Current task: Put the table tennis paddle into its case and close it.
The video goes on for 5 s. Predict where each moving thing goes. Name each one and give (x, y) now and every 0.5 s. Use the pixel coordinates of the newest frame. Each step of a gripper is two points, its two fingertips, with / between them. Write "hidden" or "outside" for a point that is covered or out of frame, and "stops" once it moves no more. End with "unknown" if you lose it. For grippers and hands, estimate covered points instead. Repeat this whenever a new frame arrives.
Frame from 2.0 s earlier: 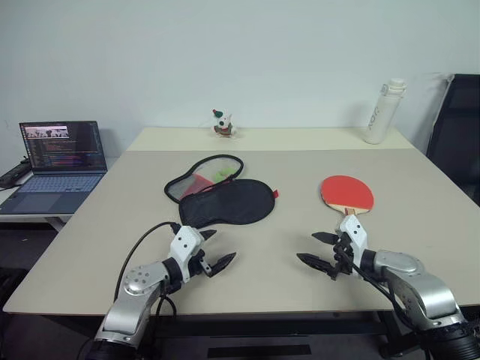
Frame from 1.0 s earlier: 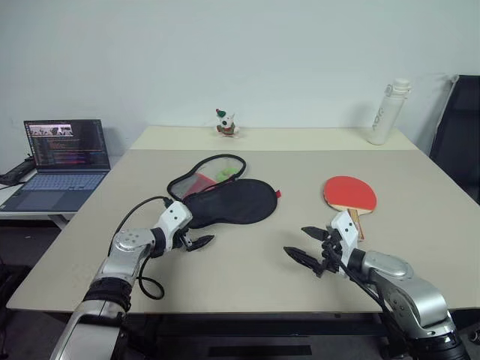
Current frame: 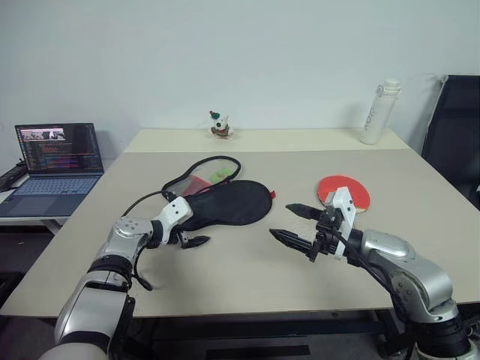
red table tennis paddle: (348, 200) (348, 200) (358, 202) (358, 202) (353, 201) (353, 201) (348, 200) stops
red and black paddle case: (217, 193) (217, 196) (231, 199) (263, 206) (265, 210) (269, 207) (262, 203) (262, 203) (265, 212) (270, 216) (273, 210)
green plush zipper charm: (221, 176) (221, 178) (234, 177) (249, 182) (248, 183) (248, 183) (243, 183) (243, 183) (245, 185) (245, 189) (245, 190)
left gripper: (197, 223)/(211, 238) (203, 229)/(210, 239) (222, 230)/(224, 234) (270, 238)/(272, 243) (267, 247)/(269, 252) (227, 221)/(237, 236) (228, 221)/(239, 236) (229, 221)/(240, 236) (227, 222)/(237, 239) stops
right gripper: (285, 206)/(269, 229) (284, 205)/(269, 229) (298, 203)/(281, 226) (300, 204)/(284, 226) (306, 209)/(289, 229) (311, 221)/(293, 236) (281, 214)/(266, 223) (266, 228)/(259, 234) (278, 240)/(275, 244) (304, 238)/(302, 243) (319, 227)/(317, 231)

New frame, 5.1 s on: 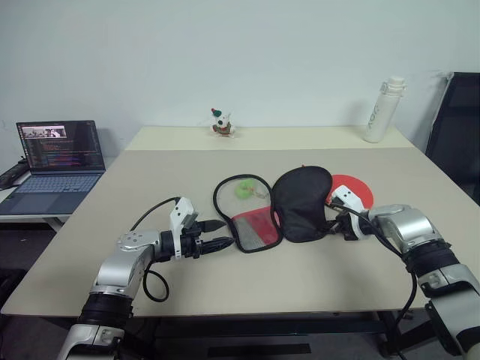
red table tennis paddle: (348, 200) (348, 200) (346, 199) (344, 199) (341, 196) (330, 191) (312, 189) (299, 190) (298, 193) stops
left gripper: (227, 223)/(235, 240) (226, 224)/(235, 241) (229, 220)/(239, 237) (233, 219)/(241, 236) (230, 221)/(240, 238) (227, 214)/(236, 231) (222, 206)/(232, 223) (219, 199)/(228, 217) stops
right gripper: (322, 224)/(319, 229) (325, 223)/(321, 229) (359, 194)/(341, 214) (349, 196)/(336, 216) (343, 201)/(338, 211) (332, 202)/(327, 210) (314, 203)/(310, 209) (300, 204)/(296, 210) (300, 208)/(296, 213) (299, 203)/(292, 211) (304, 192)/(285, 204)

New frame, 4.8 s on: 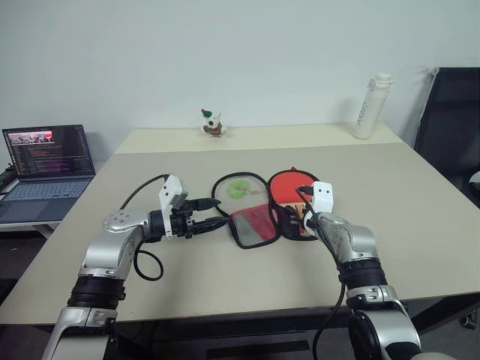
red table tennis paddle: (295, 196) (298, 197) (301, 197) (301, 197) (301, 197) (301, 197) (301, 197) (295, 197) (284, 198) (266, 217) (258, 241)
red and black paddle case: (270, 209) (270, 209) (273, 209) (278, 208) (294, 205) (301, 203) (301, 203) (295, 203) (285, 204) (267, 224) (260, 251)
green plush zipper charm: (240, 189) (241, 189) (243, 188) (243, 188) hidden hidden (245, 187) (240, 188) (232, 189) (224, 198) (215, 211)
left gripper: (221, 202)/(230, 219) (214, 205)/(223, 218) (214, 214)/(215, 217) (238, 205)/(240, 208) (283, 179)/(284, 182) (276, 179)/(276, 182) (245, 196)/(245, 198) (237, 201)/(237, 203) (227, 226)/(227, 228) (221, 246)/(221, 248) (219, 259)/(219, 261)
right gripper: (299, 196)/(286, 209) (313, 186)/(289, 198) (329, 185)/(308, 198) (336, 188)/(314, 203) (357, 189)/(334, 202) (358, 191)/(336, 203) (336, 190)/(320, 209) (313, 203)/(305, 211) (294, 210)/(291, 214) (275, 230)/(272, 233) (271, 255)/(269, 258)

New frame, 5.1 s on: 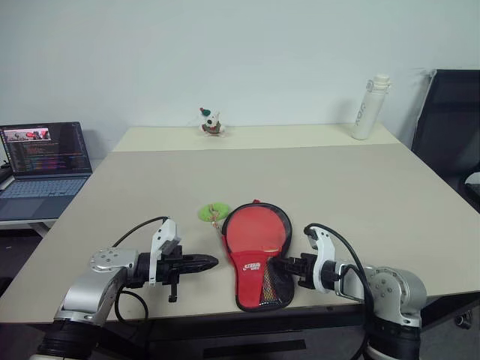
green plush zipper charm: (214, 212) (214, 212) (214, 212) (215, 212) (217, 211) (220, 211) (225, 207) (229, 193) (262, 186) (294, 187) (297, 195)
left gripper: (218, 260)/(218, 263) (219, 256)/(219, 259) (223, 245)/(223, 250) (209, 213)/(218, 221) (201, 203)/(221, 211) (210, 209)/(224, 216) (223, 210)/(225, 212) (226, 196)/(228, 199) (258, 187)/(260, 189) (288, 188)/(290, 190) (286, 180)/(292, 187)
right gripper: (271, 259)/(269, 262) (279, 257)/(274, 264) (299, 244)/(286, 257) (269, 236)/(249, 253) (262, 235)/(242, 253) (261, 228)/(241, 245) (254, 226)/(235, 242) (248, 231)/(231, 247) (247, 235)/(229, 252) (247, 236)/(229, 253) (256, 233)/(237, 250)

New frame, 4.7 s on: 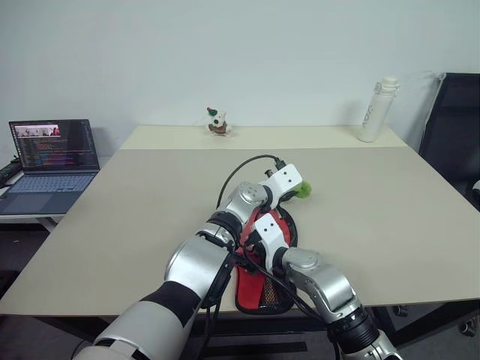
green plush zipper charm: (302, 189) (293, 199) (289, 206) (289, 206) (288, 206) (290, 201) (306, 212) (327, 254) (328, 298) (324, 334) (316, 345)
left gripper: (295, 189)/(298, 192) (277, 173)/(286, 182) (264, 188)/(275, 201) (262, 216)/(271, 230) (264, 218)/(273, 233) (269, 222)/(278, 238) (275, 225)/(281, 242) (276, 226)/(283, 244) (278, 228)/(285, 245) stops
right gripper: (247, 236)/(229, 254) (263, 231)/(244, 247) (297, 214)/(276, 232) (310, 202)/(296, 222) (295, 202)/(288, 217) (293, 202)/(290, 209) (309, 214)/(307, 219) (333, 258)/(331, 262) (334, 302)/(333, 309) (330, 337)/(329, 346) (324, 342)/(325, 354)

